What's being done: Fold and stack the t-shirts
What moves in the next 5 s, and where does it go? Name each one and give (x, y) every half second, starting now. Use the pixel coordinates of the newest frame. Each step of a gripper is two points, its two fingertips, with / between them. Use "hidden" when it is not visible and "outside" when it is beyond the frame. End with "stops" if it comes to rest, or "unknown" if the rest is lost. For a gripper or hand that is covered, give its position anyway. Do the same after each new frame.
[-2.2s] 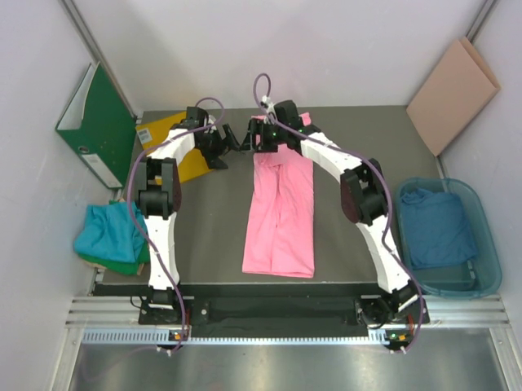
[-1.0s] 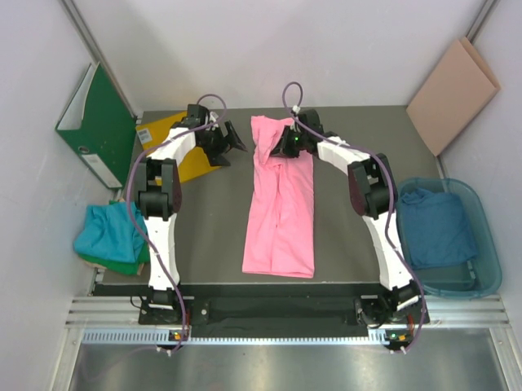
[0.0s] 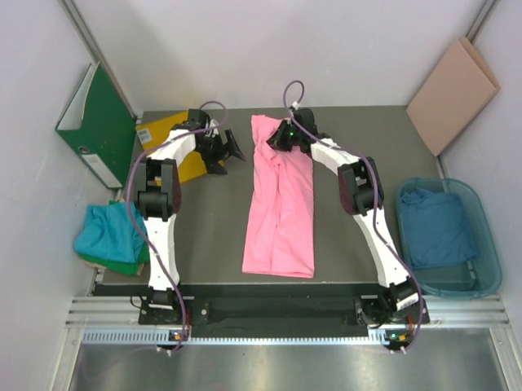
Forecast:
pink t-shirt: (281, 200) (281, 200) (280, 197) (280, 196) (280, 196) (280, 196) (280, 196) (280, 195) (281, 170) (282, 162) (282, 161)
robot's left gripper: (227, 172)/(245, 160) (229, 173)/(247, 160) (228, 158)/(246, 146) (228, 164)/(246, 152) (234, 223)/(253, 211) (234, 267)/(255, 254) (248, 269)/(256, 263) (245, 264)/(245, 264) (263, 205)/(263, 205) (266, 160)/(266, 160) (246, 169)/(263, 154)
robot's right gripper: (264, 145)/(264, 145) (258, 139)/(258, 139) (248, 160)/(248, 160) (280, 128)/(288, 130) (312, 231)/(328, 236) (320, 259)/(334, 266) (300, 271)/(306, 274) (307, 271)/(307, 271) (298, 214)/(298, 214) (305, 168)/(305, 168) (300, 163)/(320, 166)

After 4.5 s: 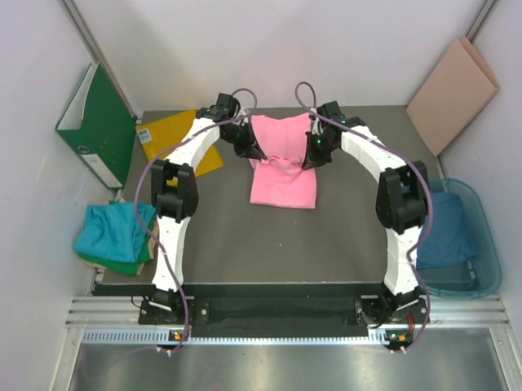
pink t-shirt: (282, 161) (282, 161) (282, 161) (282, 162) (277, 185) (271, 177) (269, 172) stops
robot's left gripper: (266, 159)/(266, 159) (246, 170)/(263, 156) (251, 203)/(266, 189) (261, 198)/(261, 198) (254, 233)/(254, 233) (257, 172)/(257, 172) (249, 154)/(250, 153) (244, 155)/(257, 138) (234, 145)/(250, 130) (246, 168)/(261, 151) (256, 151)/(266, 134)
robot's right gripper: (304, 168)/(304, 168) (302, 161)/(322, 164) (310, 206)/(325, 212) (306, 202)/(306, 202) (309, 230)/(309, 230) (295, 172)/(295, 172) (288, 158)/(288, 158) (284, 143)/(299, 149) (287, 130)/(291, 131) (265, 151)/(265, 151) (271, 160)/(271, 160)

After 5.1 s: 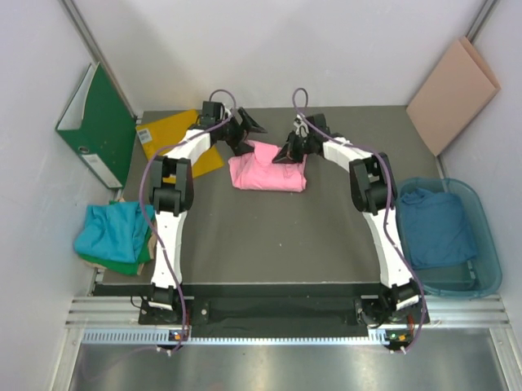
folded teal t-shirt: (113, 232) (113, 232) (113, 232) (113, 232) (113, 232) (112, 232) (113, 231) (134, 220) (161, 207) (166, 205) (167, 205)
folded green t-shirt: (115, 244) (115, 244) (115, 244) (115, 244) (115, 244) (115, 244) (115, 243) (136, 230) (162, 216) (168, 215) (168, 215)
folded tan t-shirt: (119, 238) (119, 238) (119, 238) (119, 238) (119, 238) (119, 238) (121, 238) (137, 229) (162, 217) (168, 215) (168, 215)
robot's left gripper: (256, 149)/(266, 132) (247, 157)/(261, 142) (213, 178)/(236, 168) (155, 190)/(182, 188) (138, 235)/(164, 232) (129, 246)/(154, 245) (138, 247)/(142, 247) (164, 232)/(167, 233) (191, 218)/(196, 217) (203, 201)/(229, 193) (185, 192)/(206, 175)
robot's right gripper: (274, 162)/(274, 162) (280, 154)/(280, 154) (285, 153)/(286, 153) (283, 167)/(285, 167) (284, 167)/(287, 167) (284, 170)/(287, 170) (284, 166)/(290, 167) (279, 163)/(298, 165) (287, 168)/(307, 171) (287, 163)/(307, 167) (273, 143)/(292, 144)

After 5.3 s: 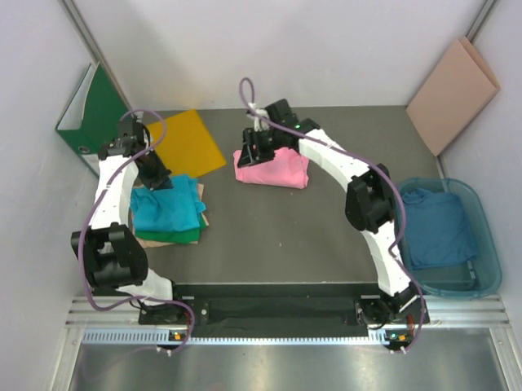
robot's left gripper: (172, 187)/(172, 187) (149, 222)/(149, 222) (147, 247)/(147, 247) (142, 209)/(142, 209) (148, 206)/(148, 206) (148, 220)/(148, 220) (141, 209)/(141, 209) (194, 152)/(212, 137) (234, 161)/(251, 148) (246, 168)/(264, 156) (265, 168)/(266, 168)
robot's right gripper: (239, 166)/(248, 164) (248, 173)/(253, 173) (270, 162)/(275, 163) (271, 162)/(277, 162) (271, 161)/(277, 162) (272, 161)/(278, 162) (273, 160)/(281, 161) (291, 160)/(303, 162) (302, 162)/(315, 164) (307, 158)/(320, 161) (308, 159)/(321, 162)

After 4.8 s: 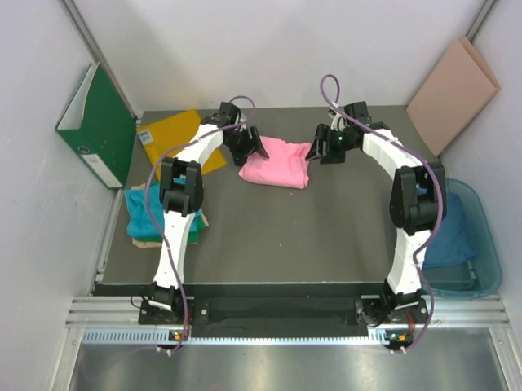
pink t-shirt: (276, 163) (276, 182) (235, 190) (197, 203) (175, 210) (169, 195) (165, 197) (165, 203) (165, 203) (165, 203) (147, 213)
folded teal t-shirt: (163, 209) (163, 209) (163, 209) (163, 209) (163, 209) (163, 209) (163, 209) (163, 209) (163, 209) (163, 209) (146, 218)
folded green t-shirt: (168, 215) (168, 215) (168, 215) (168, 215) (168, 215) (168, 215) (168, 215) (168, 215) (168, 215) (168, 215) (151, 222)
folded tan t-shirt: (168, 215) (168, 215) (168, 215) (168, 215) (168, 215) (168, 215) (168, 215) (168, 215) (168, 215) (168, 215) (153, 221)
robot's left gripper: (255, 167)/(268, 159) (260, 182)/(260, 182) (221, 184)/(221, 184) (185, 188)/(185, 188) (155, 214)/(155, 214) (149, 184)/(149, 184) (145, 215)/(145, 215) (130, 188)/(150, 168) (210, 182)/(210, 182) (209, 206)/(209, 206) (195, 219)/(195, 219)
robot's right gripper: (307, 159)/(320, 162) (316, 154)/(329, 158) (318, 157)/(331, 161) (318, 173)/(331, 176) (315, 176)/(328, 179) (315, 180)/(328, 183) (314, 179)/(327, 182) (312, 178)/(324, 182) (310, 181)/(323, 185) (308, 182)/(325, 187) (308, 182)/(328, 187)

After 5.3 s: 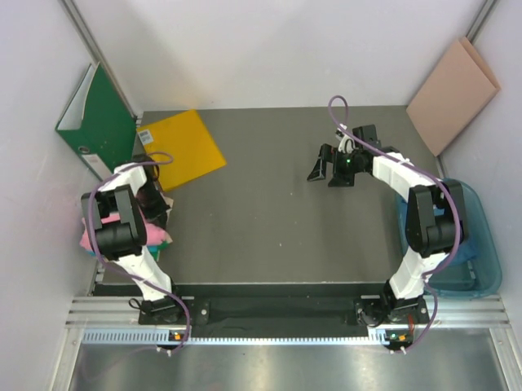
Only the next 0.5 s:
robot's left gripper: (165, 230)/(165, 230) (157, 228)/(184, 218)

